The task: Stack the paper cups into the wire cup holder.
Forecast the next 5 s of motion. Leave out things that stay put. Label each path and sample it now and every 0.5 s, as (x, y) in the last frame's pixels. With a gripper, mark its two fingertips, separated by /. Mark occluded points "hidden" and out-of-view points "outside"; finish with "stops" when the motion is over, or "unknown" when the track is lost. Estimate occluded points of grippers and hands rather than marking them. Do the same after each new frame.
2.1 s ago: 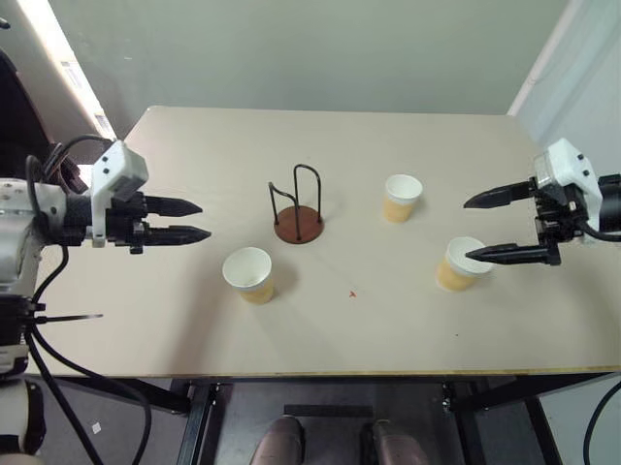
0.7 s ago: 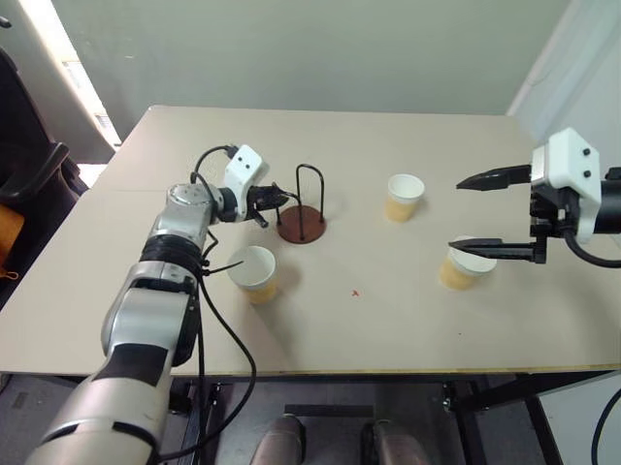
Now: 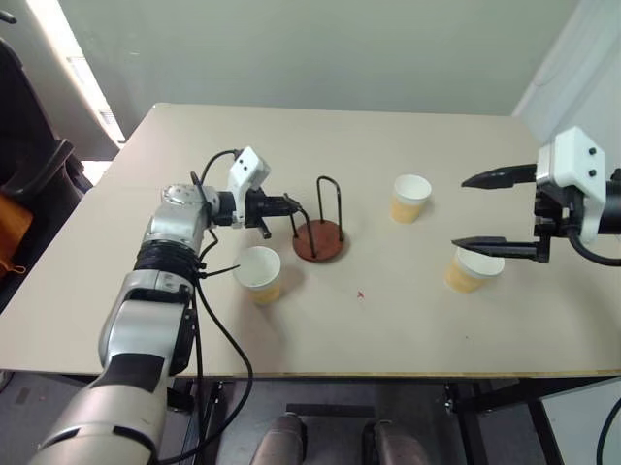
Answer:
wire cup holder with wooden base: (316, 226) (349, 263) (367, 293) (367, 293) (367, 293) (367, 293) (365, 293) (362, 294) stops
paper cup with tan sleeve: (474, 266) (476, 266) (476, 266) (476, 266) (474, 266) (473, 265) (437, 271) (397, 279) (357, 287) (365, 281) (367, 283)
paper cup with tan sleeve: (259, 274) (262, 274) (261, 272) (258, 266) (255, 266) (252, 267) (250, 267) stops
left gripper: (300, 203)/(298, 208) (338, 234)/(337, 240) (354, 257)/(355, 274) (339, 244)/(343, 286) (309, 204)/(308, 256) (290, 210)/(292, 266) (283, 208)/(287, 265) (275, 208)/(280, 265) (268, 208)/(273, 265) (280, 171)/(301, 214) (289, 171)/(311, 213)
right gripper: (461, 184)/(451, 242) (459, 241)/(458, 296) (461, 263)/(462, 316) (470, 258)/(470, 308) (471, 252)/(471, 297) (466, 264)/(463, 285) (443, 260)/(444, 275) (413, 259)/(420, 277) (382, 258)/(396, 278) (379, 170)/(381, 213) (396, 187)/(395, 218)

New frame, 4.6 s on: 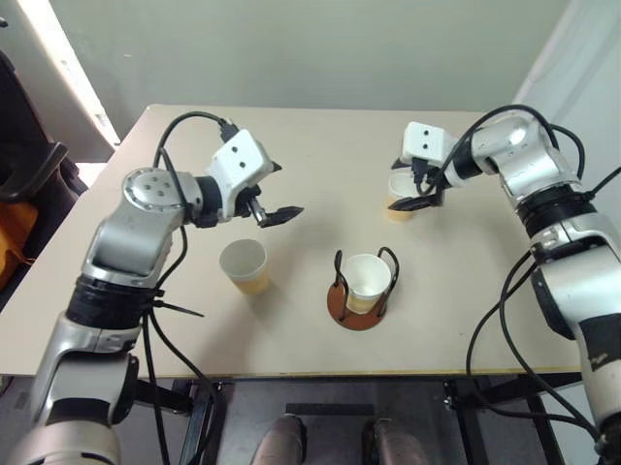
paper cup with tan sleeve: (367, 282) (367, 284) (365, 285) (361, 287) (357, 283) (356, 283) (354, 283) (354, 283) (354, 284) (357, 283) (360, 283)
paper cup with tan sleeve: (403, 198) (406, 198) (404, 193) (391, 180) (374, 232) (364, 253) (357, 268) (354, 276) (355, 276) (357, 276) (361, 275)
paper cup with tan sleeve: (245, 267) (245, 267) (244, 268) (241, 271) (238, 269) (238, 269) (236, 269) (236, 269) (238, 269) (249, 247) (321, 206)
left gripper: (282, 168)/(304, 208) (291, 172)/(313, 214) (291, 186)/(308, 231) (279, 214)/(283, 265) (275, 233)/(278, 284) (276, 238)/(281, 289) (257, 231)/(259, 282) (242, 240)/(236, 289) (240, 265)/(237, 298) (245, 249)/(253, 269) (310, 206)/(320, 229)
right gripper: (390, 168)/(387, 207) (397, 192)/(397, 221) (404, 199)/(402, 222) (411, 180)/(398, 205) (391, 236)/(386, 256) (381, 252)/(392, 269) (351, 213)/(368, 254) (327, 184)/(337, 242) (331, 190)/(331, 247) (386, 210)/(391, 269) (451, 221)/(455, 280)

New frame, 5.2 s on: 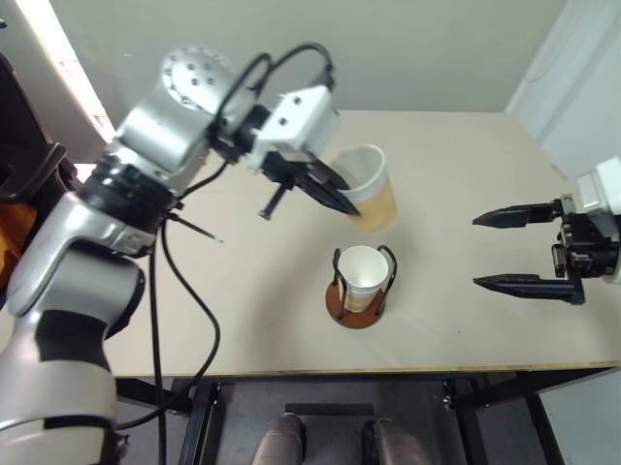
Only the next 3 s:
paper cup with tan sleeve: (364, 188) (376, 236) (377, 247) (377, 264) (375, 272) (371, 273) (370, 273)
left gripper: (350, 188)/(360, 214) (365, 238)/(367, 260) (368, 251)/(367, 268) (375, 254)/(355, 272) (379, 244)/(342, 278) (281, 244)/(270, 282) (224, 247)/(231, 283)
right gripper: (472, 222)/(473, 280) (485, 232)/(481, 292) (499, 237)/(490, 297) (499, 237)/(490, 298) (489, 232)/(481, 292) (499, 226)/(491, 274) (504, 225)/(495, 266)

